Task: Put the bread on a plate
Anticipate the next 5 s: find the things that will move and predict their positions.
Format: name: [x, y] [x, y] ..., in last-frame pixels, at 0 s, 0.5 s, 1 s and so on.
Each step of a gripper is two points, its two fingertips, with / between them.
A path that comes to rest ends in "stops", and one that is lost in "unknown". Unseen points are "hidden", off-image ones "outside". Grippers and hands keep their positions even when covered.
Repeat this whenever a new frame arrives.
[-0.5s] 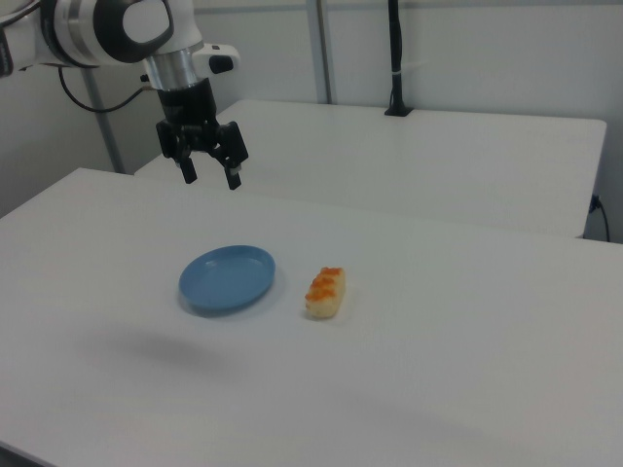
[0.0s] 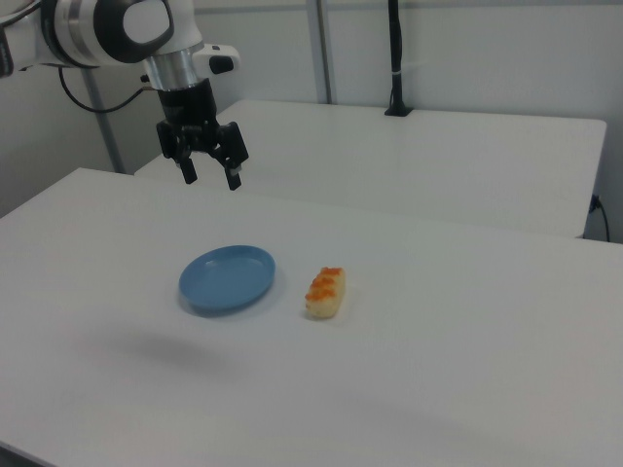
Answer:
bread roll: [326, 292] [326, 292] [326, 292] [326, 292] [326, 292] [326, 292] [327, 292] [328, 292] [309, 285] [272, 273] [238, 264]
gripper: [236, 188]/[196, 183] [236, 188]/[196, 183] [239, 189]/[198, 184] [260, 197]/[217, 193] [302, 223]/[258, 219] [328, 260]/[287, 255] [344, 291]/[303, 285] [349, 300]/[317, 293] [342, 295]/[323, 291] [324, 272]/[304, 269] [246, 269]/[229, 266]

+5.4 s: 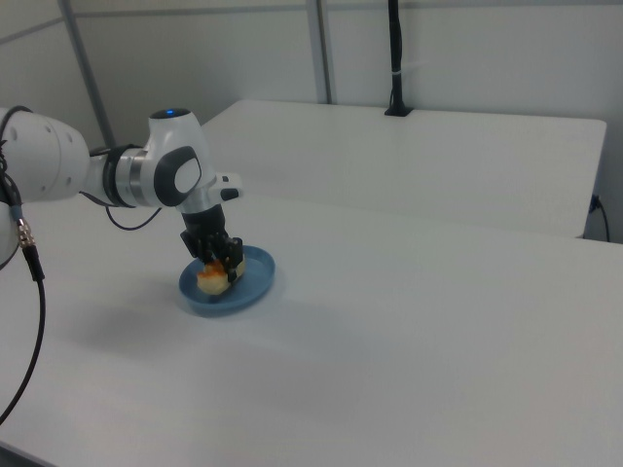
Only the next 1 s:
gripper: [233, 280]/[215, 275] [242, 276]/[213, 268] [236, 227]/[202, 221]

